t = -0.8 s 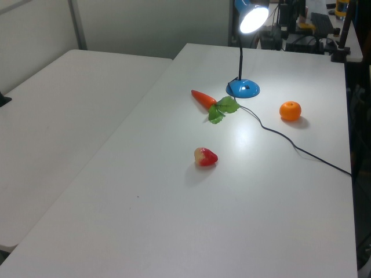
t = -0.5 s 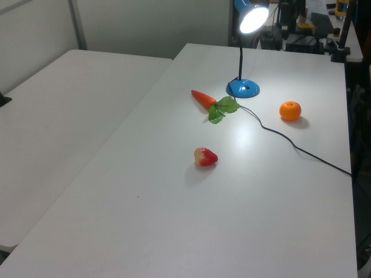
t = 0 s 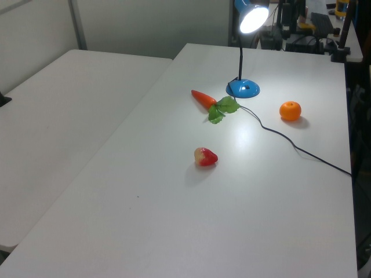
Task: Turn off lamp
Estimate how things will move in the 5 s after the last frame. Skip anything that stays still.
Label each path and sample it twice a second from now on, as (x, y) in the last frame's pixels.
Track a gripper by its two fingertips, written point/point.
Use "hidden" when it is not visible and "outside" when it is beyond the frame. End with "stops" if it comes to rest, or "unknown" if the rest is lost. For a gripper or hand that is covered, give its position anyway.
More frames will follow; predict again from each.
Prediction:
gripper: (293, 32)/(287, 38) (293, 33)/(289, 38) (295, 36)/(293, 37) (287, 36)/(287, 36) (275, 43)/(275, 43) (264, 56)/(264, 56) (256, 66)/(256, 66) (250, 77)/(250, 77) (248, 81)/(248, 81) (245, 84)/(245, 84) (246, 84)/(246, 84)

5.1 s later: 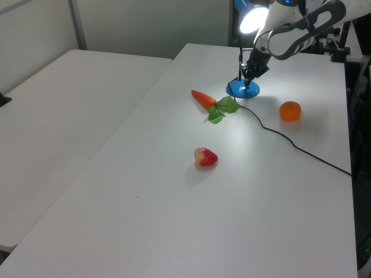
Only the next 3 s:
gripper: (246, 85)/(246, 85) (248, 89)/(248, 89) (249, 89)/(248, 89) (247, 92)/(247, 92) (254, 98)/(253, 98) (276, 77)/(272, 80) (296, 49)/(291, 55)

